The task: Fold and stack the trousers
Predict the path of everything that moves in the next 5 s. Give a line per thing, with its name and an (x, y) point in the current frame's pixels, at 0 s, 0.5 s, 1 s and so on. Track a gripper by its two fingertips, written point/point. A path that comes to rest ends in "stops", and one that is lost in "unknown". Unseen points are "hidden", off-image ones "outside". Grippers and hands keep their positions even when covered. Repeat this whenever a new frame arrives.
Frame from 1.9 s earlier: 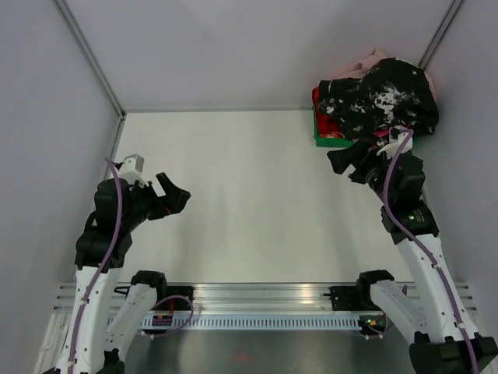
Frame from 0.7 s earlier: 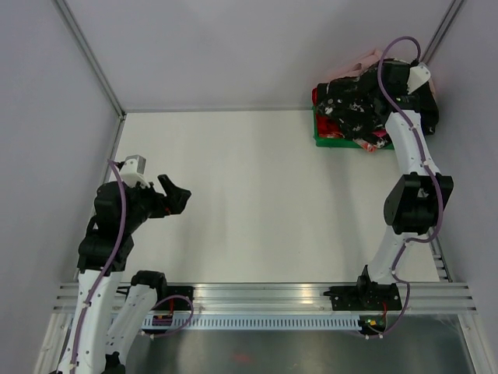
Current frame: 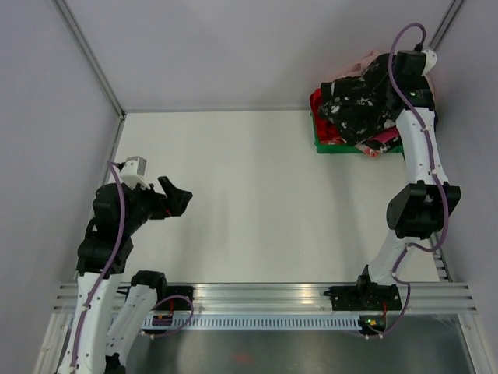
black and white patterned trousers: (378, 103) (371, 71) (363, 83) (355, 142) (354, 149) (355, 147) (356, 146) (329, 107) (320, 190) (319, 206) (318, 206)
red zippered jacket: (329, 117) (314, 114) (311, 120) (309, 128) (309, 129) (309, 129) (310, 129) (323, 139) (326, 143) stops
pale pink garment: (377, 79) hidden hidden (366, 97) (366, 97) (366, 97) (366, 97) (368, 98) stops
bright pink garment: (385, 131) (378, 126) (378, 129) hidden hidden (386, 116) (386, 116) (383, 120) (375, 128) stops
robot's left gripper: (166, 194)/(190, 193) (171, 192)/(195, 191) (183, 178)/(203, 175) (233, 144)/(249, 143) (304, 141)/(323, 141) (301, 147)/(319, 148) (315, 145)/(315, 145) (294, 45)/(294, 45) outside (262, 171)/(285, 183) (255, 197)/(279, 201)
robot's right gripper: (381, 88)/(381, 88) (396, 29)/(396, 29) (382, 48)/(383, 48) (368, 83)/(373, 84) (365, 126)/(386, 133) (364, 148)/(384, 155) (371, 149)/(392, 158) (386, 146)/(410, 161) (383, 136)/(407, 151) (372, 155)/(396, 170) (368, 170)/(391, 184)

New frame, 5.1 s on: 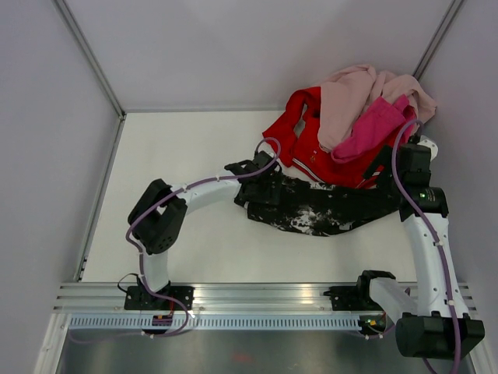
black and white patterned trousers: (317, 206) (311, 206) (265, 202) (218, 198) (212, 213) (212, 213) (212, 213) (212, 212) (212, 210) (203, 202) (200, 205)
red zippered jacket: (327, 143) (327, 143) (316, 137) (305, 131) (307, 134) (308, 133) (307, 130) (307, 127) (305, 127) (298, 123) (301, 124)
pale pink garment: (368, 101) (368, 101) (361, 104) (354, 106) (360, 111) (359, 111) (358, 109) (356, 108) (355, 108) (347, 108) (351, 107)
bright pink garment: (373, 129) (373, 129) (355, 131) (337, 133) (336, 133) (333, 132) (331, 130) (329, 128) (327, 127) (318, 122) (323, 122)
green plastic bin: hidden hidden hidden (352, 145) (352, 145) (351, 145) (350, 143) (349, 141) (347, 141) (341, 143) (345, 142)
orange patterned garment: hidden hidden hidden hidden hidden hidden (356, 156) (355, 155) (352, 156) (340, 159) (345, 157)
robot's left gripper: (256, 200)/(277, 202) (255, 207)/(255, 207) (161, 176)/(161, 176) (124, 196)/(124, 196) (163, 173)/(190, 165) (270, 186)/(291, 201) (290, 169)/(309, 184) (284, 182)/(298, 192) (276, 183)/(276, 183) (186, 160)/(186, 160) (149, 164)/(151, 163)
robot's right gripper: (367, 170)/(391, 185) (365, 173)/(389, 188) (365, 168)/(389, 182) (356, 159)/(378, 172) (345, 172)/(365, 185) (342, 145)/(359, 158) (339, 139)/(352, 151) (339, 137)/(352, 149) (338, 136)/(350, 148) (330, 133)/(343, 144) (338, 133)/(352, 144)

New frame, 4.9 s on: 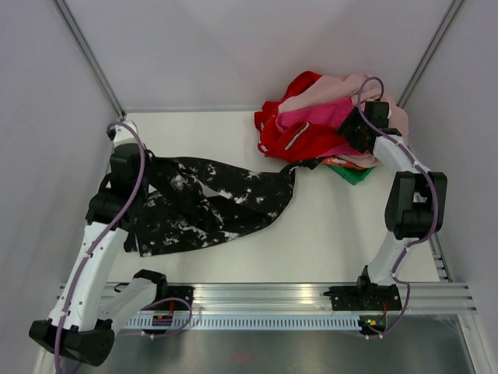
black and white patterned trousers: (199, 205) (208, 210) (210, 213) (211, 212) (212, 210) (203, 211) (199, 213) (200, 214) (203, 217) stops
red zippered jacket: (300, 124) (305, 126) (305, 126) (305, 125) (305, 120) (303, 122) (302, 127) (302, 130) (302, 130) (310, 131) (317, 132)
pale pink garment: (350, 108) (356, 105) (356, 105) (355, 106) (354, 107) (350, 108) (350, 106) (353, 105) (354, 105) (354, 98) (355, 91)
bright pink garment: (322, 122) (329, 123) (329, 123) (330, 123) (331, 123) (327, 125) (328, 126) (332, 127) (333, 127) (346, 121) (358, 115)
green plastic bin: (345, 142) (349, 140) (349, 140) (348, 141) (347, 142) (344, 144) (345, 142) (345, 142) (345, 142) (352, 134) (358, 126)
orange patterned garment: (344, 157) (352, 156) (352, 156) (350, 156) (345, 157) (338, 161) (345, 159) (346, 159) (346, 159) (360, 147) (372, 136)
robot's left gripper: (147, 162)/(147, 162) (232, 165)/(257, 175) (290, 178)/(310, 193) (300, 180)/(317, 193) (297, 177)/(297, 178) (243, 176)/(244, 176) (196, 170)/(196, 170) (206, 189)/(232, 194) (187, 180)/(215, 183) (183, 184)/(211, 186) (209, 181)/(235, 184)
robot's right gripper: (337, 133)/(351, 144) (348, 134)/(362, 145) (348, 135)/(362, 146) (348, 134)/(361, 146) (346, 135)/(360, 147) (341, 136)/(354, 147) (348, 137)/(362, 147) (357, 157)/(372, 167) (355, 186)/(364, 195) (368, 166)/(375, 176) (384, 148)/(393, 158)

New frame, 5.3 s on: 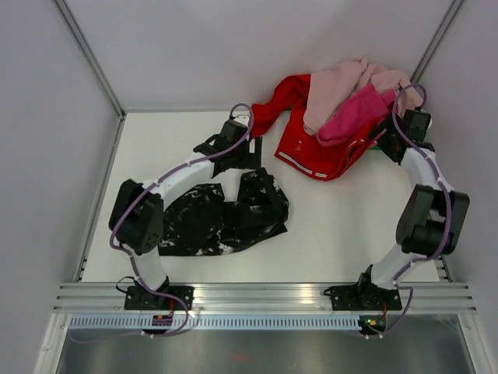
red zippered jacket: (317, 132) (317, 131) (316, 125) (326, 112) (324, 110) (323, 115) (323, 120) (332, 129) (336, 128) (336, 118) (337, 116)
pale pink garment: (356, 91) (358, 92) (358, 90) (360, 82) (364, 84) (365, 84) (363, 85) (366, 88) (370, 87) (374, 85) (376, 85)
bright pink garment: (358, 115) (358, 115) (359, 109) (366, 89) (366, 88) (365, 98) (363, 105) (370, 103) (376, 98) (378, 91) (376, 88)
orange patterned garment: (372, 136) hidden hidden (368, 133) (367, 133) (368, 135) (369, 136) hidden hidden (348, 129) (348, 129)
robot's left gripper: (237, 161)/(261, 163) (269, 159)/(289, 157) (293, 158)/(310, 154) (307, 135)/(320, 131) (335, 129)/(340, 127) (325, 134)/(328, 132) (318, 129)/(321, 126) (316, 130)/(319, 128) (306, 127)/(308, 125) (296, 125)/(299, 122) (292, 136)/(296, 134)
robot's right gripper: (369, 136)/(384, 150) (331, 153)/(350, 166) (348, 134)/(348, 134) (386, 79)/(387, 79) (374, 83)/(374, 84) (361, 99)/(375, 108) (362, 101)/(381, 111) (317, 140)/(334, 144) (336, 147)/(341, 148) (347, 110)/(352, 112) (339, 107)/(344, 108)

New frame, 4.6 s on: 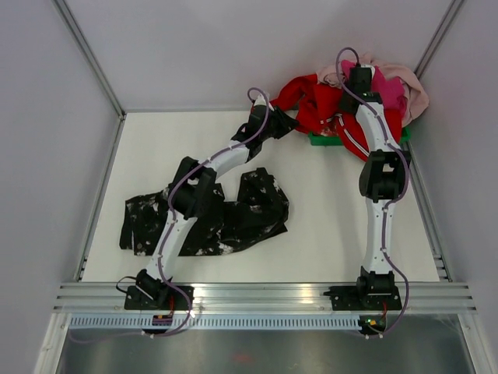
bright pink garment: (377, 87) (375, 89) (374, 90) (373, 91) (373, 92) (373, 92) (366, 95) (362, 96) (361, 101) (364, 104) (368, 104)
orange patterned garment: (348, 129) (348, 129) (349, 130) (349, 131) (349, 131) (350, 131) (360, 133) (364, 133) stops
robot's left gripper: (296, 125)/(299, 123) (291, 136)/(295, 134) (284, 137)/(288, 136) (277, 140)/(281, 138) (265, 141)/(272, 140) (258, 146)/(265, 145) (256, 149)/(265, 148) (236, 147)/(259, 144) (235, 139)/(258, 134) (235, 148)/(257, 143) (214, 156)/(238, 150)
robot's right gripper: (345, 107)/(350, 108) (336, 109)/(345, 110) (335, 111)/(357, 115) (370, 123)/(396, 130) (365, 165)/(387, 176) (369, 168)/(376, 171) (390, 123)/(390, 123) (379, 88)/(379, 88) (371, 89)/(374, 90) (364, 90)/(387, 98) (322, 93)/(346, 99)

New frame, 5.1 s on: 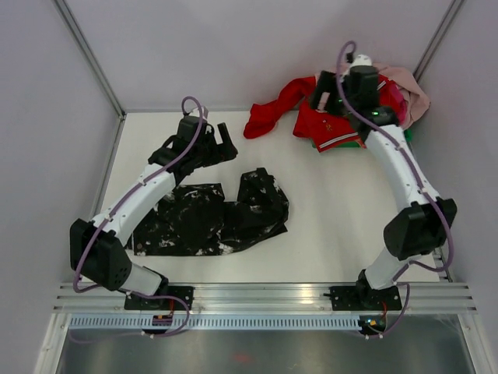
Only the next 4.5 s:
red zippered jacket: (331, 112) (332, 113) (333, 113) (336, 112) (346, 107) (350, 106) stops
robot's left gripper: (212, 158)/(236, 151) (182, 181)/(207, 172) (177, 197)/(203, 188) (175, 200)/(200, 191) (177, 204)/(199, 191) (182, 196)/(205, 182) (173, 168)/(198, 155) (151, 190)/(176, 174) (163, 229)/(186, 214) (183, 226)/(193, 218)
robot's right gripper: (311, 98)/(335, 103) (253, 132)/(274, 136) (251, 120)/(266, 130) (265, 119)/(265, 119) (375, 20)/(375, 20) (404, 77)/(405, 77) (399, 54)/(424, 66) (328, 89)/(355, 88) (269, 203)/(291, 199) (267, 200)/(279, 198)

